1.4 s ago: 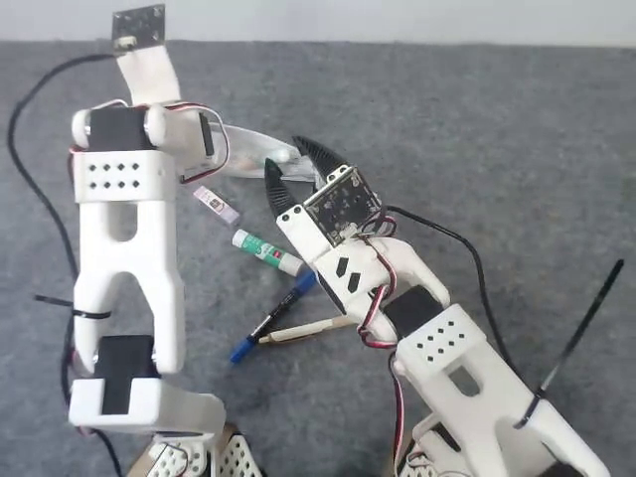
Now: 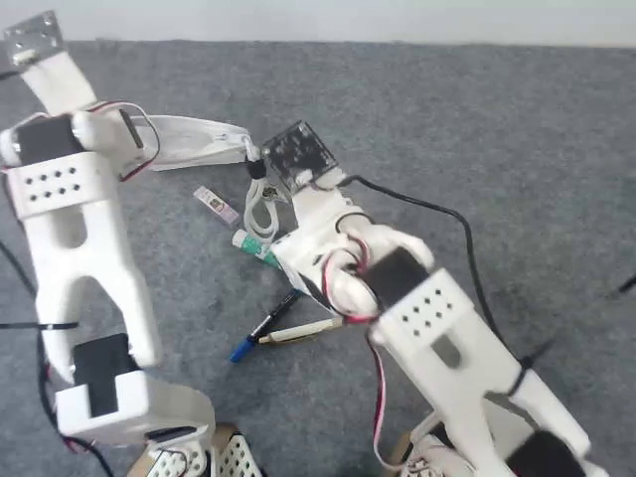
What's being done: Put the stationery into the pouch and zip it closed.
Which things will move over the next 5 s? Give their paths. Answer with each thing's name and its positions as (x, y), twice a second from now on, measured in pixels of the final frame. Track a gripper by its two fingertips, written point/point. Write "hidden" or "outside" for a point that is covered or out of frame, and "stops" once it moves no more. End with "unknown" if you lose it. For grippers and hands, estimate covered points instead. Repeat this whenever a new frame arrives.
blue and black marker: (275, 315) (275, 315) (275, 315) (276, 315) (280, 317) (297, 333) (303, 336) (310, 333) (309, 323) (253, 271) (209, 181)
cream pen: (325, 325) (325, 325) (325, 325) (325, 325) (328, 329) (351, 360) (356, 367) stops
right gripper: (289, 246)/(324, 228) (293, 257)/(330, 244) (298, 268)/(336, 260) (300, 274)/(338, 270) (299, 273)/(334, 271) (307, 278)/(324, 278) (308, 277)/(322, 277) (306, 270)/(320, 269) (298, 255)/(314, 252) (240, 193)/(257, 183) (193, 117)/(212, 104)

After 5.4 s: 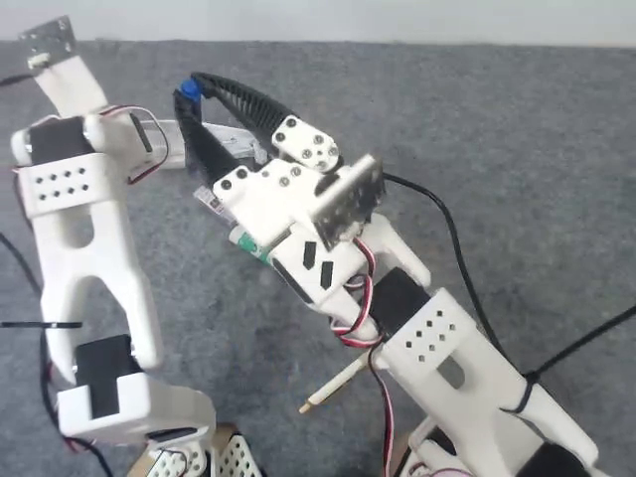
blue and black marker: (192, 132) (207, 107) (214, 94) (208, 114) (205, 115) (184, 136) (152, 159) stops
right gripper: (176, 90)/(194, 74) (202, 61)/(221, 47) (218, 43)/(237, 32) (201, 71)/(217, 60) (197, 73)/(214, 63) (201, 85)/(229, 65) (198, 99)/(235, 72) (202, 103)/(238, 77) (238, 169)/(275, 147) (316, 239)/(357, 226) (365, 295)/(407, 289)

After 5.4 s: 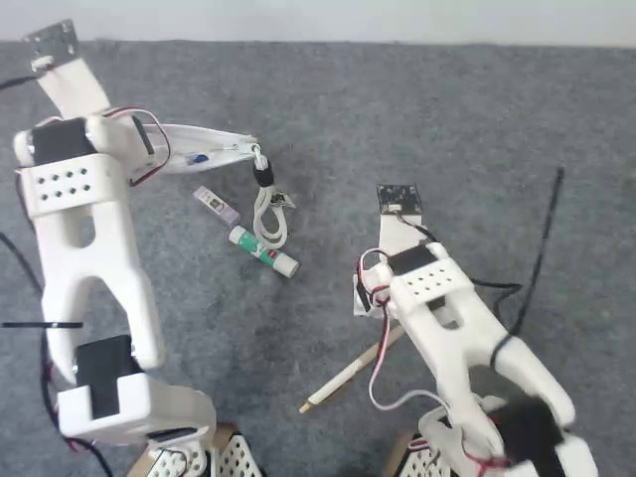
cream pen: (356, 367) (357, 366) (357, 366) (358, 366) (381, 384) (379, 386) (367, 360) (333, 312) (298, 254) (267, 185) (237, 130)
right gripper: (367, 316)/(406, 314) (374, 318)/(410, 322) (375, 327)/(413, 330) (374, 334)/(411, 335) (387, 335)/(402, 336) (380, 333)/(395, 334) (363, 304)/(380, 304) (322, 257)/(341, 252) (287, 202)/(309, 193) (266, 136)/(291, 128) (242, 84)/(268, 77)

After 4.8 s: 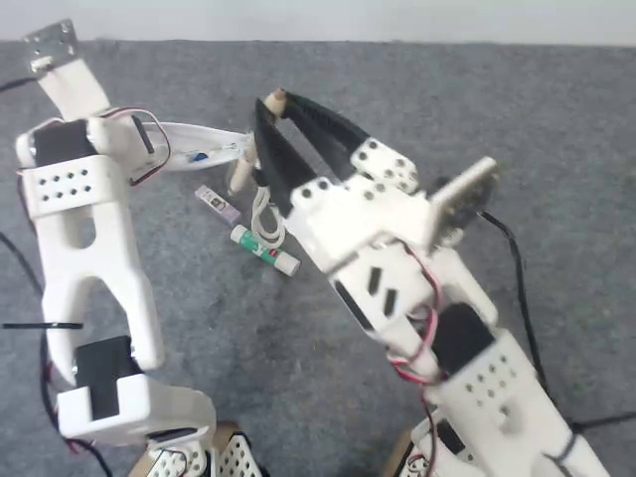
white mesh zipper pouch: (181, 148) (181, 148) (181, 148) (181, 148) (181, 148) (179, 148) (163, 148) (140, 147) stops
blue and black marker: (152, 159) (152, 159) (155, 159) (159, 158) (163, 157) (163, 156) (148, 156) (125, 156) stops
cream pen: (252, 147) (220, 117) (203, 129) (181, 146) (161, 159) (155, 159) (138, 159) (116, 159) stops
left gripper: (132, 163)/(130, 156) (132, 163)/(130, 156) (132, 163)/(130, 156) (132, 163)/(130, 156) (132, 163)/(130, 156) (130, 163)/(128, 156) (114, 165)/(112, 158) (93, 168)/(91, 161) stops
right gripper: (257, 99)/(284, 91) (225, 73)/(248, 65) (207, 95)/(228, 88) (197, 140)/(227, 119) (186, 195)/(222, 160) (175, 260)/(197, 227) (202, 257)/(229, 229) (235, 244)/(265, 222) (253, 244)/(281, 224) (263, 243)/(289, 224) (267, 244)/(291, 223)

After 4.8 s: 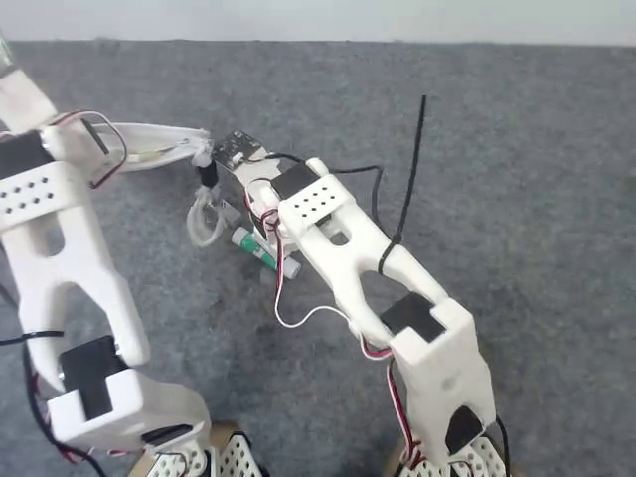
white mesh zipper pouch: (136, 148) (136, 149) (134, 153) (135, 151) (135, 151) (132, 151) (127, 153) (126, 154) (124, 153) stops
blue and black marker: (121, 156) (121, 156) (119, 153) (126, 149) (126, 149) (123, 149) (118, 151) (115, 152) (112, 151) stops
cream pen: (113, 159) (113, 159) (103, 157) (109, 155) (109, 155) (107, 156) (102, 157) (97, 158) (94, 157) stops
right gripper: (265, 243)/(290, 223) (268, 245)/(292, 223) (271, 247)/(294, 227) (275, 254)/(299, 233) (277, 245)/(301, 223) (275, 245)/(298, 222) (270, 253)/(293, 231) (269, 252)/(292, 230) (265, 251)/(287, 230) (261, 250)/(283, 230) (256, 254)/(278, 233)

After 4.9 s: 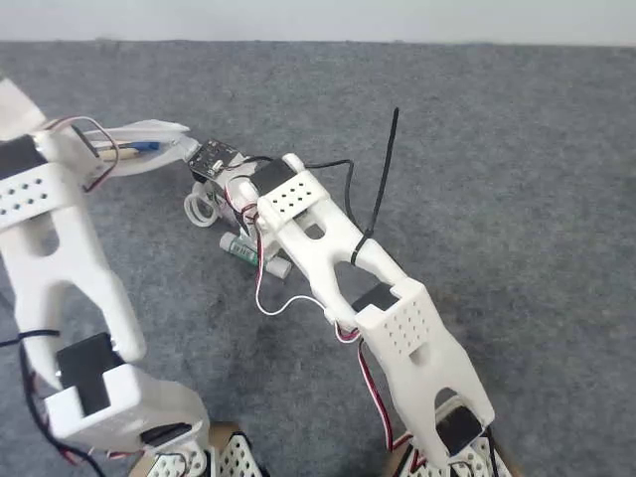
white mesh zipper pouch: (122, 150) (123, 150) (123, 150) (123, 150) (125, 150) (168, 147) (205, 147) (220, 150) (241, 160) (258, 158) (245, 162)
blue and black marker: (107, 149) (112, 148) (113, 148) (113, 148) (115, 148) (156, 145) (193, 145) (209, 147) (241, 162) hidden hidden
cream pen: (90, 156) (95, 155) (96, 155) (96, 155) (98, 155) (138, 153) (175, 150) (191, 149) (231, 159) (246, 156) hidden
green and white glue stick: (255, 255) (253, 258) hidden hidden hidden (264, 217) (259, 176) (256, 143) (313, 122) (275, 145) (252, 155)
left gripper: (82, 171)/(81, 164) (83, 170)/(81, 163) (84, 170)/(81, 163) (84, 170)/(81, 163) (85, 169)/(84, 162) (124, 165)/(122, 158) (158, 161)/(156, 154) (172, 154)/(173, 147) (194, 138)/(198, 132) (206, 137)/(210, 131) (197, 140)/(201, 134)
right gripper: (257, 250)/(280, 230) (248, 268)/(272, 244) (246, 277)/(266, 251) (255, 265)/(269, 249) (259, 257)/(274, 241) (270, 242)/(287, 224) (250, 199)/(280, 176) (238, 155)/(273, 141) (284, 125)/(330, 119) (250, 150)/(289, 137) (235, 162)/(263, 145)

